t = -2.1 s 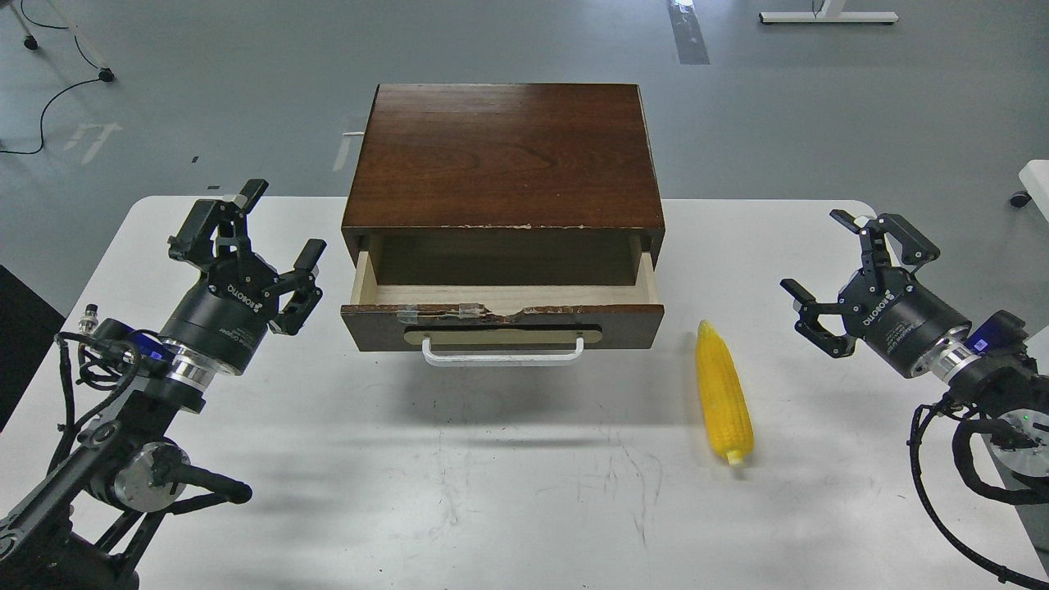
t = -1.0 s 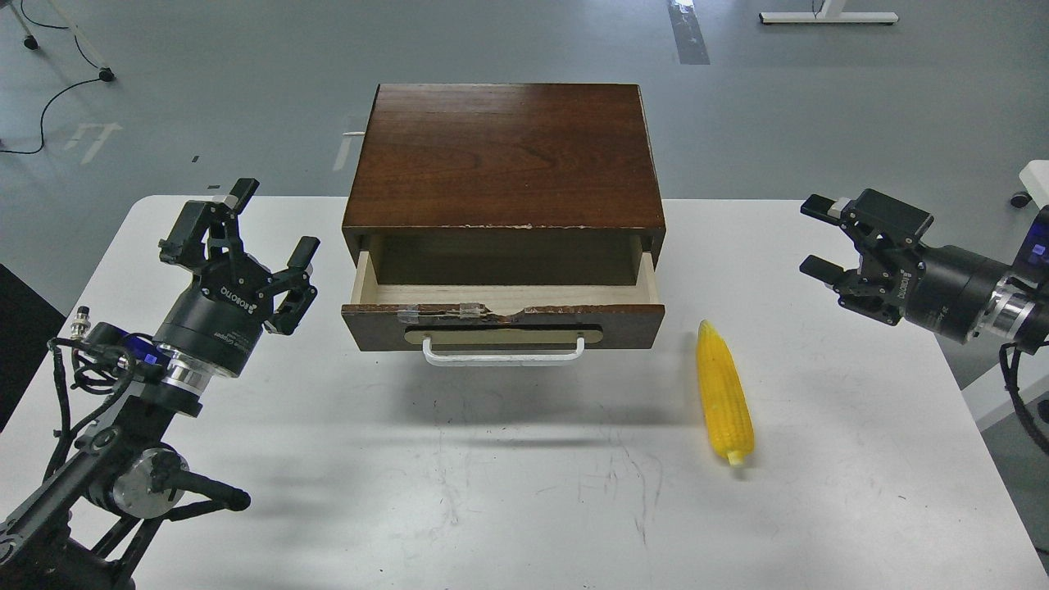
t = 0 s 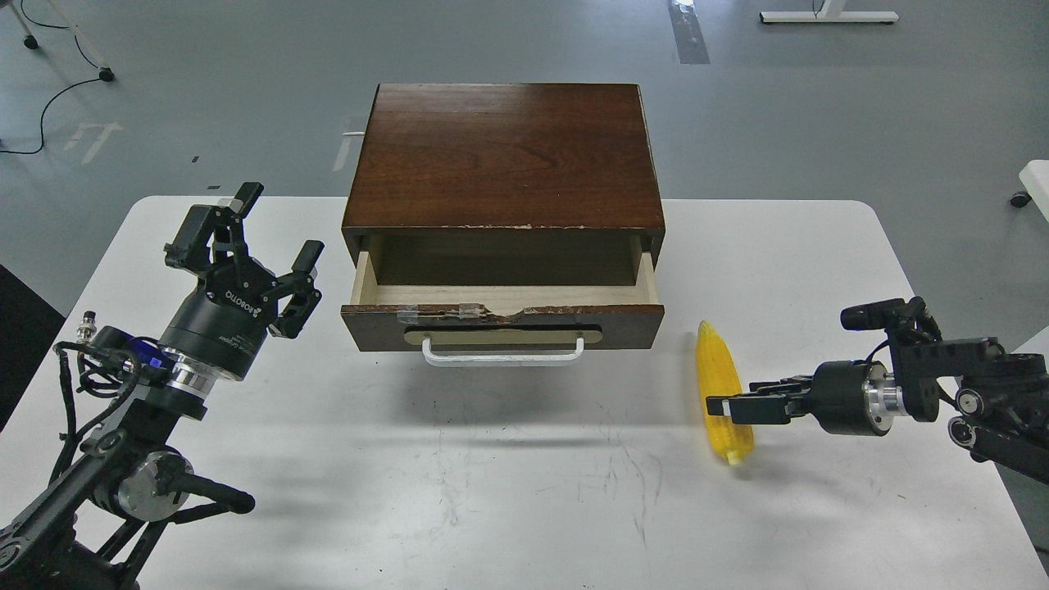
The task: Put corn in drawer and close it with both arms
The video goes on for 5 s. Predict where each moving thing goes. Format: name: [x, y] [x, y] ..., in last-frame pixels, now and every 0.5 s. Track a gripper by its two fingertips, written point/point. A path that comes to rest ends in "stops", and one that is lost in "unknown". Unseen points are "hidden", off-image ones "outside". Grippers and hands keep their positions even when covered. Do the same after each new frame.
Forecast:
yellow corn cob: [723, 393] [713, 393] [754, 285] [680, 118] [523, 231] [518, 255] [530, 275] [539, 293] stops
robot's left gripper: [244, 176]/[305, 228] [244, 177]/[305, 229] [242, 175]/[304, 227] [242, 167]/[305, 220] [243, 165]/[307, 218] [244, 166]/[308, 218] [245, 167]/[309, 219] [224, 151]/[293, 202] [225, 85]/[296, 143] [524, 211]/[508, 200] [591, 383]/[591, 383]
robot's right gripper: [708, 407]/[745, 397] [717, 416]/[719, 415] [791, 306]/[793, 305] [701, 142]/[703, 140] [555, 252]/[555, 247] [555, 290]/[559, 240] [558, 264]/[573, 189] [699, 73]/[737, 84] [846, 151]/[822, 215] [839, 219]/[819, 278] [842, 235]/[823, 294]

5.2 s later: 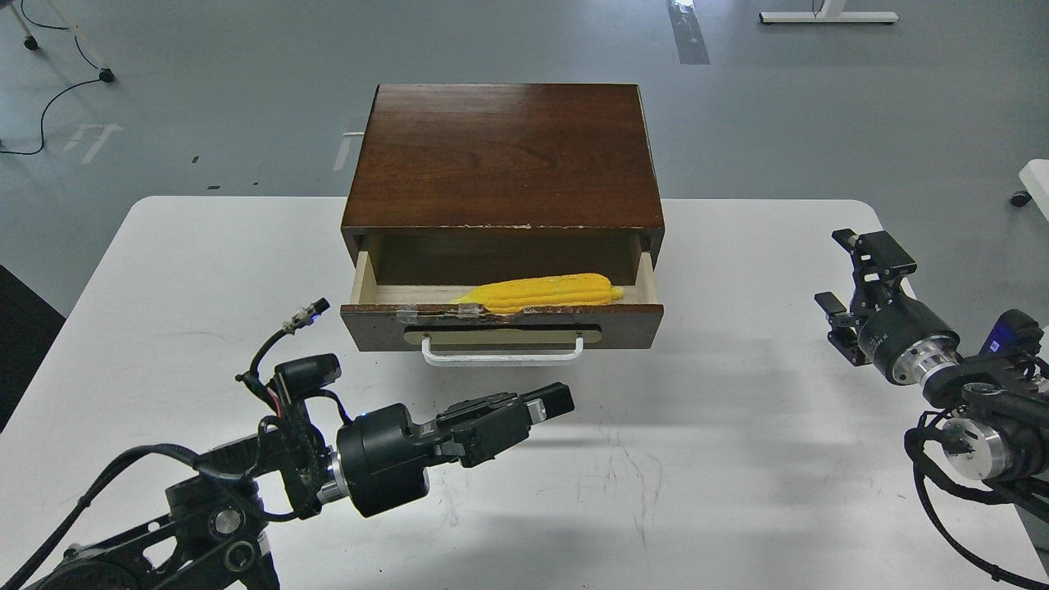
yellow corn cob: [539, 293] [539, 293] [539, 293] [538, 291] [536, 287] [534, 281] [533, 267] [531, 253] hidden hidden hidden
wooden drawer with white handle: [503, 292] [503, 292] [503, 292] [502, 289] [501, 285] [500, 280] [500, 270] [502, 258] [502, 248] stops
robot's left gripper: [564, 389]/[564, 389] [502, 365]/[502, 365] [495, 367]/[495, 367] [490, 362]/[490, 362] [489, 353]/[489, 353] [482, 342]/[482, 342] [482, 327]/[482, 327] [480, 309]/[480, 309] [476, 289]/[476, 289] [471, 282]/[471, 282] [495, 311]/[495, 311]
robot's right gripper: [841, 236]/[822, 294] [833, 236]/[814, 294] [832, 237]/[813, 295] [829, 241]/[811, 299] [827, 245]/[809, 302] [825, 248]/[807, 306] [824, 255]/[806, 313] stops

